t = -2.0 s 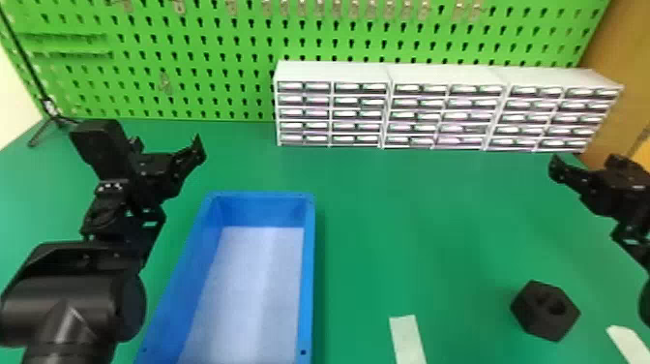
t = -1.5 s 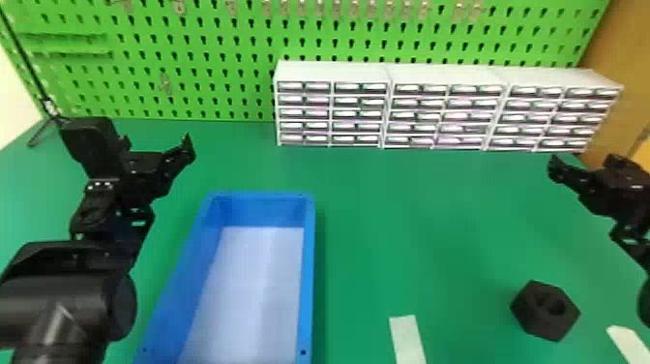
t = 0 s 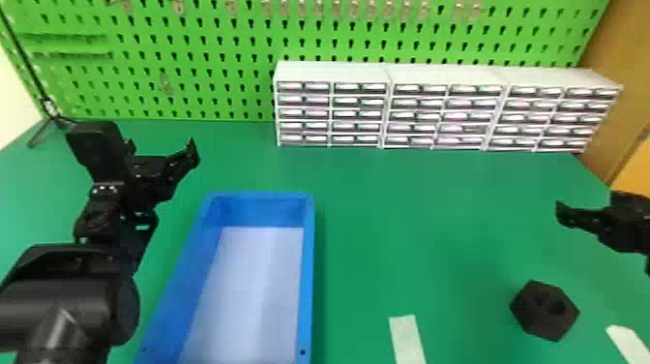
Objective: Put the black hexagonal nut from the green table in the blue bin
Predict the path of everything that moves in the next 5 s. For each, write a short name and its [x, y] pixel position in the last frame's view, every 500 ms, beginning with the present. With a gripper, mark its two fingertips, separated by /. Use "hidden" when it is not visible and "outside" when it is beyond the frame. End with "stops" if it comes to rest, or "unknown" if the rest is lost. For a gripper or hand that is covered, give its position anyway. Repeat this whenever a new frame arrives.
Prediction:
robot's left gripper: [136, 142]/[191, 141] [139, 144]/[193, 144] [134, 146]/[189, 146] [117, 145]/[174, 146] stops
robot's right gripper: [557, 205]/[608, 196] [573, 225]/[623, 212] [579, 253]/[625, 238] [586, 284]/[625, 264] [595, 316]/[625, 289] [606, 323]/[634, 293] [600, 324]/[627, 293] [598, 324]/[624, 293] [589, 319]/[614, 288] [551, 315]/[571, 281] [533, 326]/[551, 289]

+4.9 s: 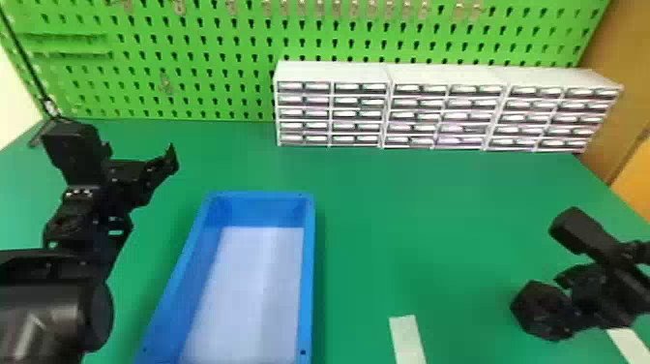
black hexagonal nut: [544, 311] [544, 311] [544, 311] [543, 312] [545, 312] [545, 290] [527, 257] [501, 226] [441, 203] [376, 187] [323, 184]
robot's right gripper: [536, 323]/[554, 286] [529, 336]/[546, 297] [525, 347]/[541, 308] [527, 336]/[535, 317] [531, 330]/[535, 320] [533, 308]/[538, 299] [525, 271]/[529, 262] [487, 239]/[492, 232] [427, 213]/[431, 207] [364, 199]/[369, 191] [309, 188]/[314, 179]

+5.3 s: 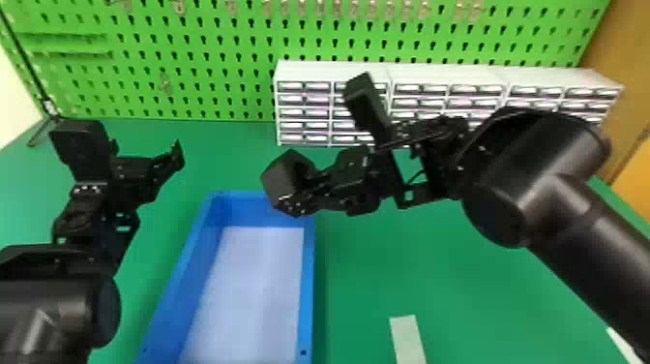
black hexagonal nut: [291, 183] [255, 196] [239, 201] [234, 208] [239, 246] [252, 284] [263, 263] [274, 258] stops
robot's right gripper: [282, 202]/[286, 192] [248, 221]/[251, 209] [232, 228]/[234, 215] [232, 227]/[234, 214] [237, 235]/[242, 195] [246, 241]/[252, 179] [247, 233]/[255, 173] [263, 203]/[280, 154] [301, 164]/[327, 128] [345, 146]/[381, 121] [391, 137]/[433, 123]

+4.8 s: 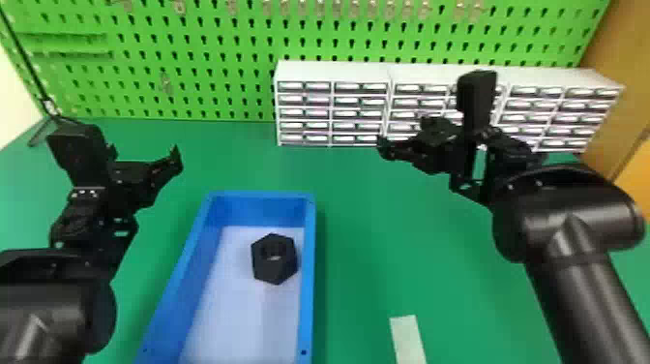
robot's left gripper: [118, 148]/[175, 149] [127, 150]/[182, 151] [131, 157]/[186, 157] [138, 167]/[192, 167] [145, 167]/[199, 168] [147, 165]/[201, 165] [147, 163]/[202, 163] [148, 161]/[203, 161] [154, 165]/[209, 165] [155, 169]/[210, 169] [159, 170]/[214, 170]
robot's right gripper: [375, 138]/[415, 121] [403, 142]/[447, 131] [418, 147]/[466, 141] [426, 163]/[476, 164] [420, 172]/[471, 173] [422, 174]/[473, 174] [432, 174]/[484, 177] [437, 175]/[489, 178] [430, 170]/[482, 172] stops

